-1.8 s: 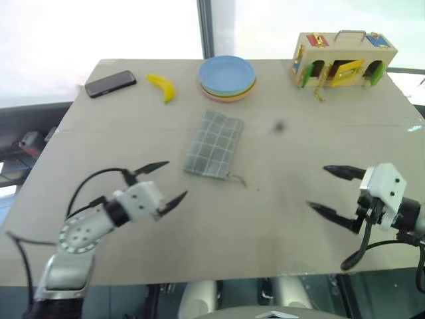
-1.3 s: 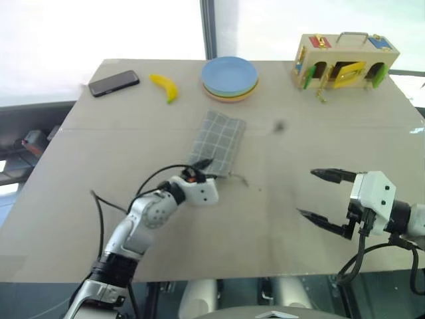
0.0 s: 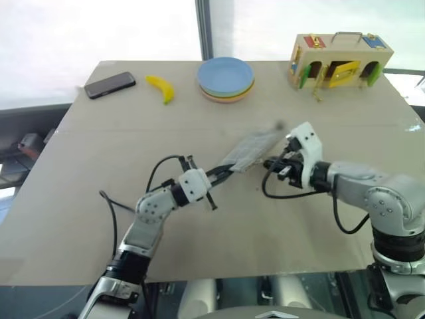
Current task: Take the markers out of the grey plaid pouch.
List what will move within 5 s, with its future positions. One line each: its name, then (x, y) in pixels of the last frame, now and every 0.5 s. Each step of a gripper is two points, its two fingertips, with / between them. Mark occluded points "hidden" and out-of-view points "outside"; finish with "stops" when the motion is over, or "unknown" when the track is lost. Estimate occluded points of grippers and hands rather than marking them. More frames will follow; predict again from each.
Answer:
grey plaid pouch: (252, 150) (267, 161) (270, 161) (264, 162) (255, 167) (252, 170) (254, 171) (258, 174) (258, 173) (256, 175) (246, 178)
left gripper: (234, 164)/(234, 171) (230, 166)/(230, 170) (230, 161)/(231, 165) (231, 163)/(232, 166) (226, 168)/(228, 171) (223, 174)/(224, 177) (222, 179)/(223, 182) (223, 179)/(224, 182) (224, 177)/(225, 181) (221, 183)/(223, 187) (221, 193)/(223, 198)
right gripper: (264, 161)/(263, 164) (311, 152)/(310, 156) (304, 153)/(303, 156) (274, 157)/(273, 160) (251, 166)/(250, 171) (243, 170)/(242, 177) (243, 170)/(242, 177) (246, 172)/(244, 181) (248, 169)/(244, 178) (252, 175)/(250, 187) (242, 175)/(240, 184)

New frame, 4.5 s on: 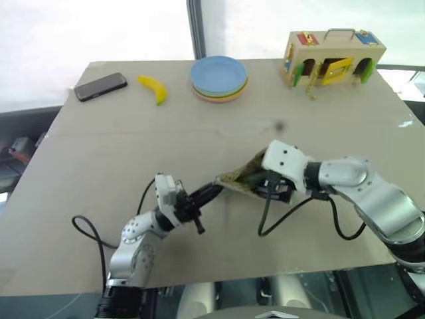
grey plaid pouch: (256, 175) (246, 178) (247, 173) (255, 167) (261, 164) (263, 162) (263, 162) (262, 163) (253, 162) (239, 164) (254, 165)
green-capped highlighter: (264, 181) hidden hidden (268, 170) (310, 130) (347, 134) (355, 168) stops
left gripper: (221, 183)/(223, 187) (221, 193)/(223, 198) (222, 185)/(224, 190) (224, 171)/(226, 174) (225, 165)/(227, 167) (227, 164)/(228, 167) (227, 164)/(228, 167) (227, 167)/(229, 170) (225, 174)/(227, 178) (218, 179)/(221, 183) (221, 163)/(223, 167)
right gripper: (252, 175)/(250, 187) (242, 175)/(240, 184) (241, 174)/(239, 180) (251, 167)/(248, 174) (300, 122)/(294, 128) (338, 126)/(333, 131) (328, 145)/(325, 150) (282, 154)/(280, 158) (243, 167)/(242, 172) (231, 168)/(231, 174) (261, 162)/(259, 168)

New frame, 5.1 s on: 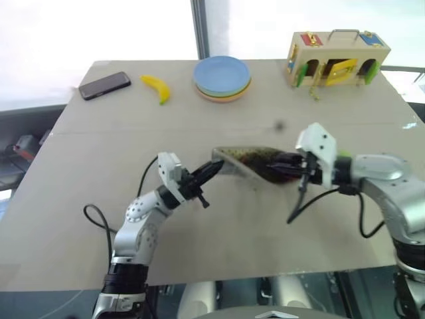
grey plaid pouch: (258, 165) (260, 163) (259, 165) (256, 166) (258, 164) (254, 162) (248, 167) (245, 171) (247, 171) (249, 167) (250, 170)
left gripper: (222, 159)/(224, 163) (225, 162)/(227, 165) (228, 165)/(230, 169) (227, 170)/(229, 174) (225, 169)/(227, 172) (218, 167)/(220, 170) (211, 172)/(214, 175) (211, 179)/(214, 182) (214, 179)/(216, 183) (214, 169)/(216, 172) (218, 176)/(221, 180)
right gripper: (268, 160)/(266, 166) (280, 152)/(274, 164) (255, 161)/(252, 170) (244, 166)/(243, 174) (247, 163)/(244, 169) (243, 162)/(240, 167) (249, 167)/(247, 173) (235, 172)/(234, 179) (236, 172)/(235, 179) (243, 164)/(241, 169) (241, 168)/(240, 175)

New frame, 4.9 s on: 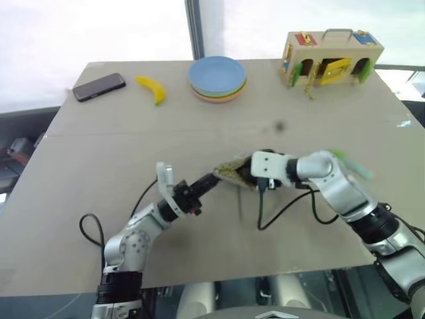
grey plaid pouch: (252, 170) (246, 169) (245, 172) (245, 175) (249, 178) (263, 182) (261, 177) (251, 159) (239, 148) (215, 136) (185, 131)
black and red marker: hidden hidden hidden hidden hidden (256, 174) (253, 150) (289, 128) (371, 154) (397, 171) (396, 174)
left gripper: (217, 173)/(220, 177) (221, 185)/(224, 189) (220, 186)/(222, 190) (218, 186)/(221, 190) (219, 183)/(222, 187) (227, 178)/(229, 180) (225, 170)/(226, 173) (218, 157)/(220, 159) (207, 146)/(208, 149) (182, 131)/(184, 134) (154, 126)/(156, 130)
right gripper: (241, 168)/(240, 175) (241, 169)/(240, 177) (241, 173)/(240, 180) (240, 177)/(240, 184) (243, 178)/(242, 184) (249, 169)/(246, 174) (249, 143)/(244, 151) (286, 121)/(279, 132) (369, 147)/(362, 161) (386, 161)/(377, 175) (338, 161)/(325, 180)

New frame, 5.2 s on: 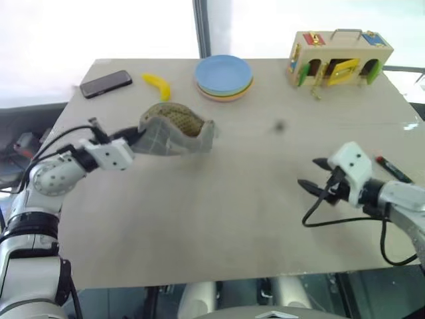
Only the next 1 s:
grey plaid pouch: (174, 131) (184, 146) (193, 161)
left gripper: (144, 128)/(145, 132) (150, 152)/(154, 159) (156, 176)/(163, 186)
right gripper: (313, 160)/(297, 181) (319, 175)/(302, 197) (325, 190)/(307, 213)

